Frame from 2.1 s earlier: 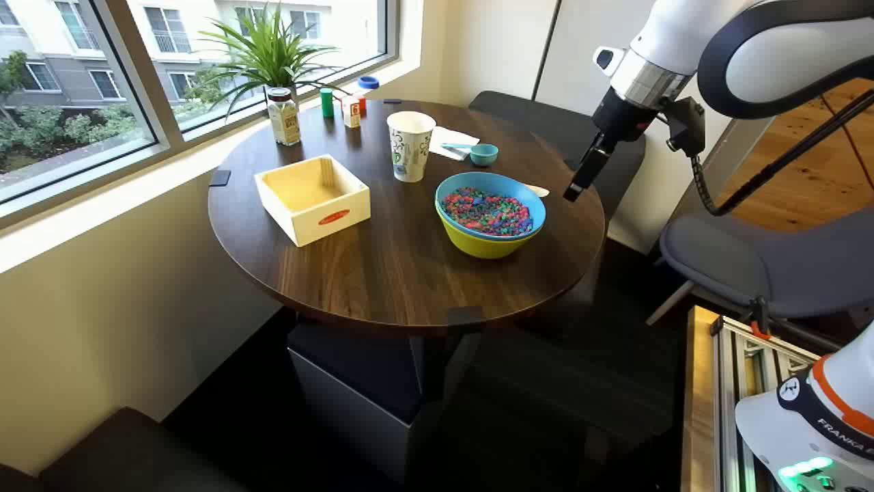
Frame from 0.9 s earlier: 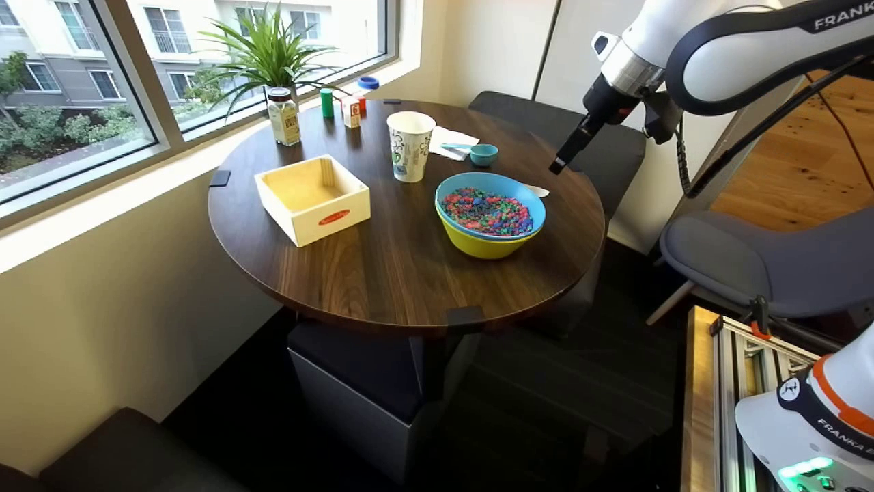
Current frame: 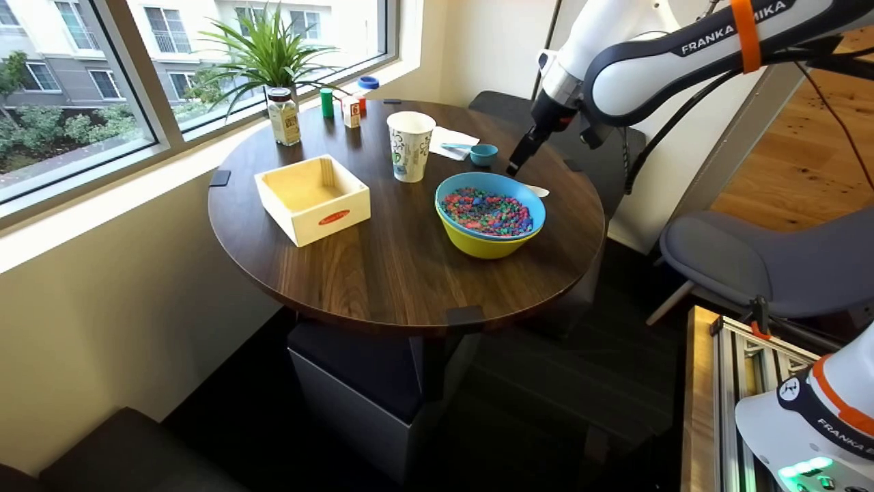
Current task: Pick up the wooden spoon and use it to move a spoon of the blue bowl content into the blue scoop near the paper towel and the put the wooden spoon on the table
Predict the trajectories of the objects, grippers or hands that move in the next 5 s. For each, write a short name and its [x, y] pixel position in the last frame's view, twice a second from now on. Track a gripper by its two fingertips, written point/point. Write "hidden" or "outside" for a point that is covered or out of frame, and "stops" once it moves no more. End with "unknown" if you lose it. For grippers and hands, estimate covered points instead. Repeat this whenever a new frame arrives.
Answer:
wooden spoon: [519, 187] [519, 187] [519, 187] [518, 186] [514, 168] [512, 133] [512, 126] [511, 125] [503, 134] [492, 145] [487, 158]
gripper: [529, 154]/[512, 174] [519, 160]/[501, 179] [511, 173]/[498, 184] [504, 179]/[501, 181] [502, 163]/[499, 165] [498, 121]/[494, 123] [499, 115]/[495, 117] [499, 114]/[495, 117] [486, 119]/[481, 121] [481, 131]/[476, 133] [476, 151]/[470, 153]

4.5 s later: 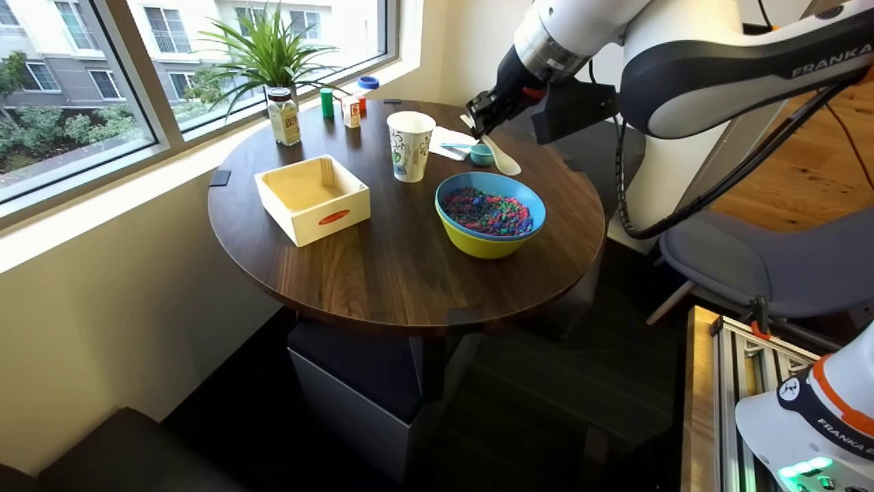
wooden spoon: [492, 146] [487, 159] [483, 171] [478, 177] [473, 184] [471, 186] [467, 190] [465, 193] [465, 195] [464, 184] [466, 157]
spoonful of colourful beads: [486, 221] [486, 221] [486, 221] [486, 221] [486, 221] [486, 221] [486, 221] [485, 222] [483, 222] [482, 212] [481, 183]
gripper: [481, 132]/[475, 135] [476, 152]/[470, 154] [472, 156]/[466, 159] [466, 156]/[460, 160] [460, 167]/[455, 171] [459, 168]/[454, 172] [455, 172]/[450, 176] [452, 177]/[447, 181] [453, 182]/[448, 186] [453, 169]/[448, 172] [456, 142]/[450, 145]

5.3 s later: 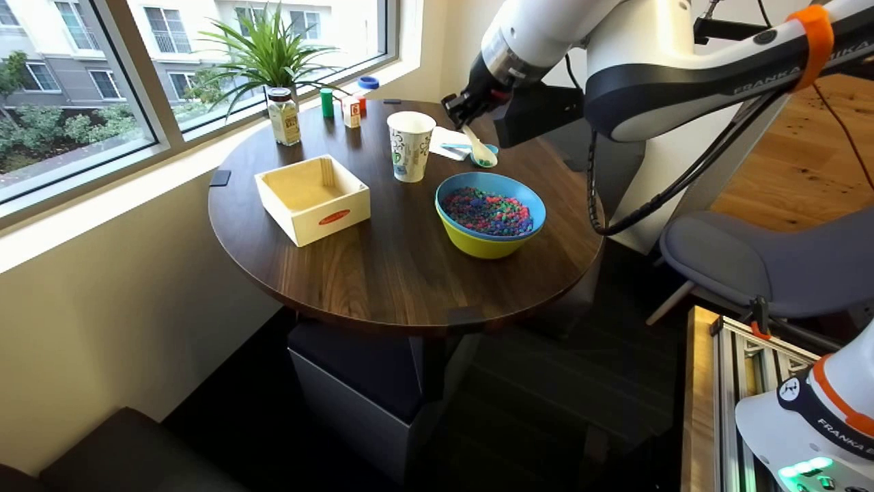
wooden spoon: [471, 137] [495, 107] [500, 101] [502, 99] [496, 100] [489, 102] [486, 104] [484, 108] [483, 110] stops
spoonful of colourful beads: [483, 161] [505, 129] [508, 126] [511, 123] [503, 125] [494, 127] hidden hidden hidden hidden hidden
gripper: [463, 121]/[457, 123] [490, 92]/[485, 93] [496, 89]/[490, 90] [500, 85]/[494, 86] [498, 88]/[493, 89] [489, 91]/[484, 92] [486, 92]/[481, 93] [484, 97]/[479, 98] [485, 100]/[479, 101] [482, 93]/[476, 95] [477, 90]/[472, 92]

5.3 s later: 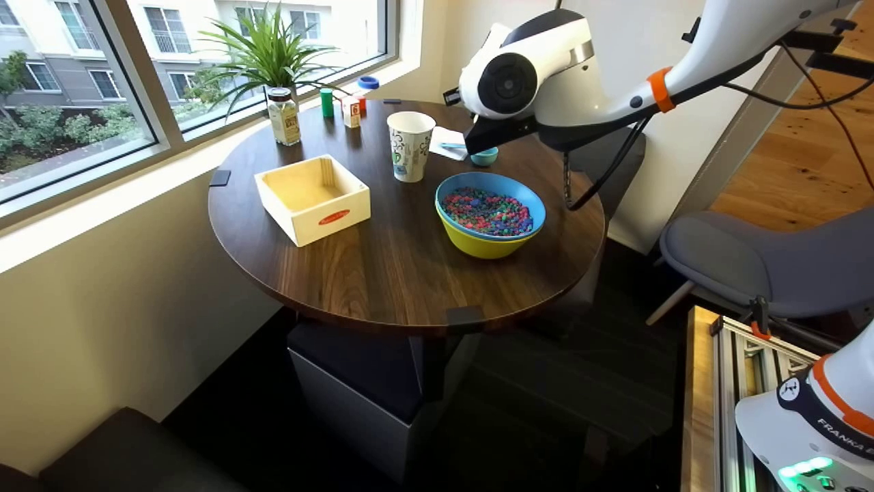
wooden spoon: [475, 107] [474, 105] [473, 105] [476, 108] [477, 106] [485, 107] [496, 114] [507, 129] [516, 146] [523, 158] [527, 169]
gripper: [473, 87]/[468, 89] [469, 87]/[464, 89] [470, 83]/[465, 86] [474, 86]/[469, 89] [474, 83]/[468, 86] [484, 80]/[479, 83] [495, 97]/[489, 99] [508, 117]/[502, 119] [515, 139]/[510, 141] [525, 156]/[519, 157] [529, 164]/[524, 165]

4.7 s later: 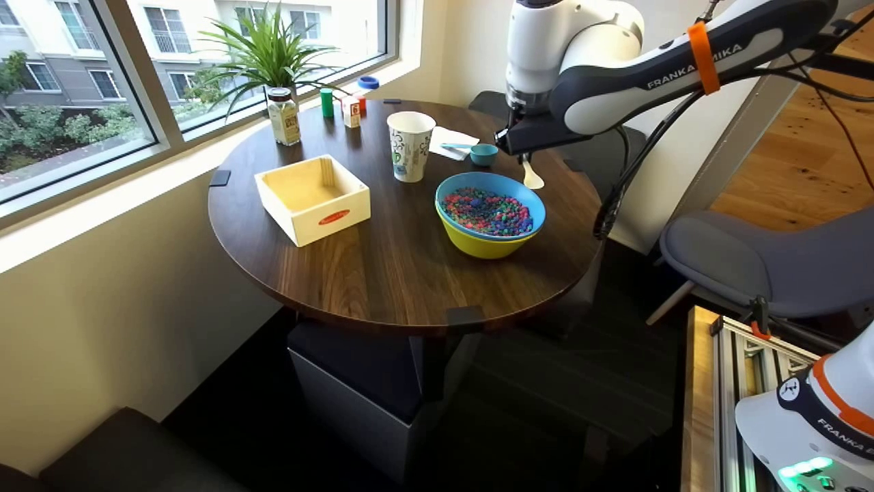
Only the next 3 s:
wooden spoon: [526, 164] [529, 173] [531, 182] stops
gripper: [527, 159]/[521, 160] [530, 167]/[524, 169] [530, 174]/[524, 175] [534, 174]/[521, 176] [543, 161]/[508, 165] [549, 149]/[507, 151] [560, 142]/[515, 145]

